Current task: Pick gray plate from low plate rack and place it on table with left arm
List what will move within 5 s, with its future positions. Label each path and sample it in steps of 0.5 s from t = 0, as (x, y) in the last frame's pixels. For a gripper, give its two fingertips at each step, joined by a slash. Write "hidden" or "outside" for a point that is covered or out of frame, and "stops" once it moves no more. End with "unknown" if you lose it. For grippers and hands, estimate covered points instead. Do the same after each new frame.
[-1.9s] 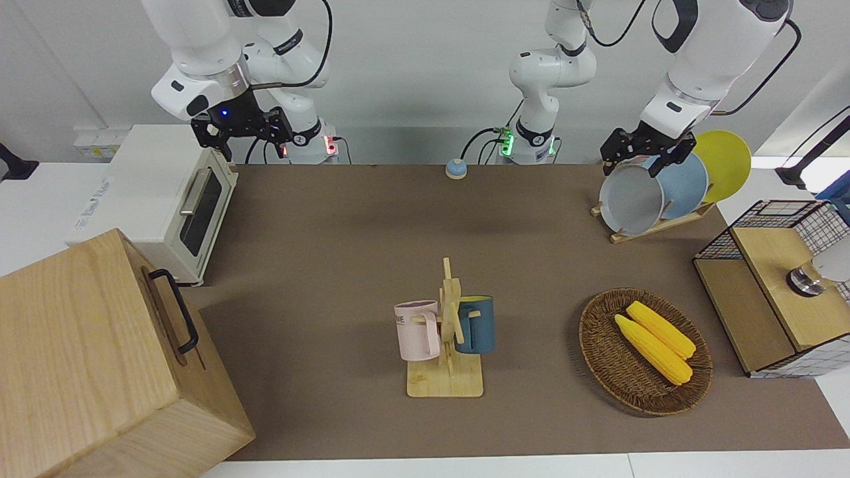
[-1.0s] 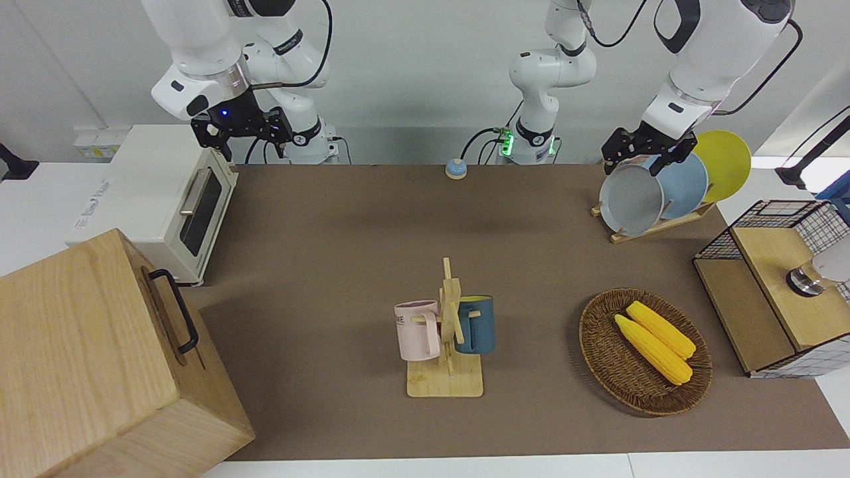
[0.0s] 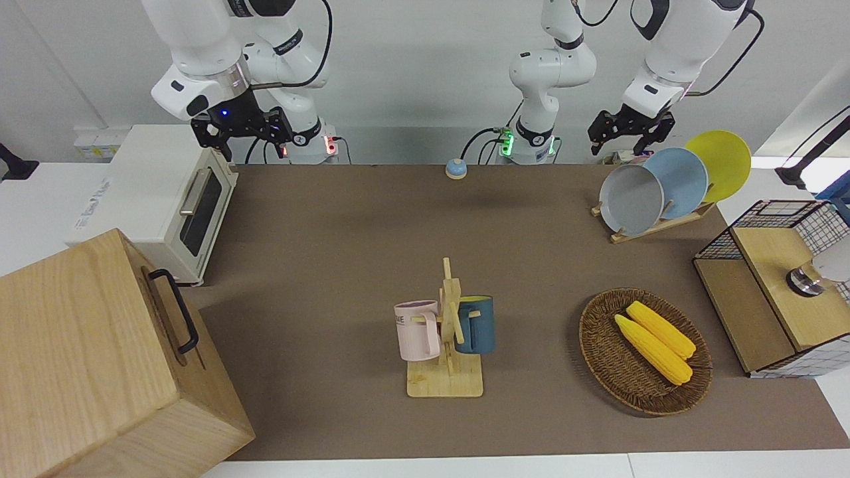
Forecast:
gray plate: (631, 200) (631, 200) (631, 200) (631, 200) (631, 200) (631, 200) (632, 199) (642, 187) (637, 180) (592, 185) (554, 191)
robot's left gripper: (595, 153)/(634, 153) (605, 157)/(643, 154) (633, 161)/(670, 152) (638, 173)/(672, 162) (636, 183)/(669, 172) (642, 185)/(662, 178) (650, 185)/(655, 183) (658, 175)/(663, 173) (664, 159)/(669, 157) (618, 171)/(622, 170) (575, 183)/(579, 183)

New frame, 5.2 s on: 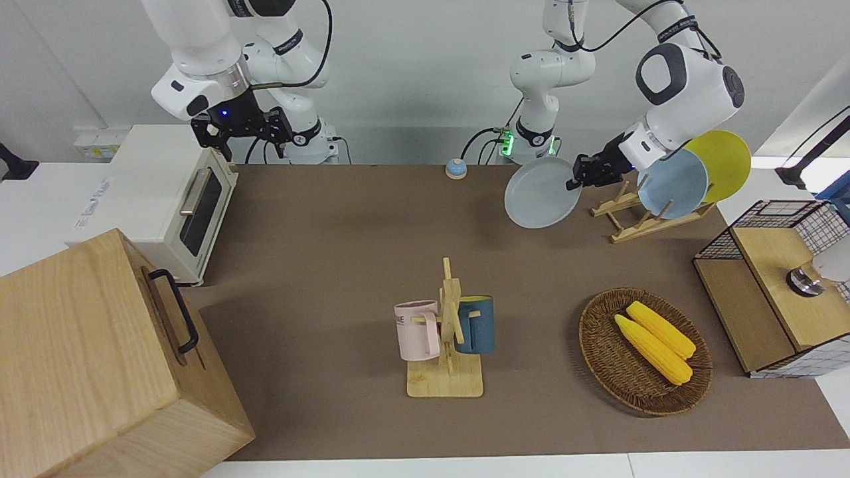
gray plate: (542, 193) (535, 202) (529, 211) (524, 221) stops
robot's left gripper: (568, 188)/(572, 189) (559, 207)/(563, 209) (548, 217)/(551, 218) (546, 218)/(552, 221) (550, 213)/(572, 223) (567, 213)/(596, 221) (594, 198)/(630, 202) (611, 178)/(652, 180) stops

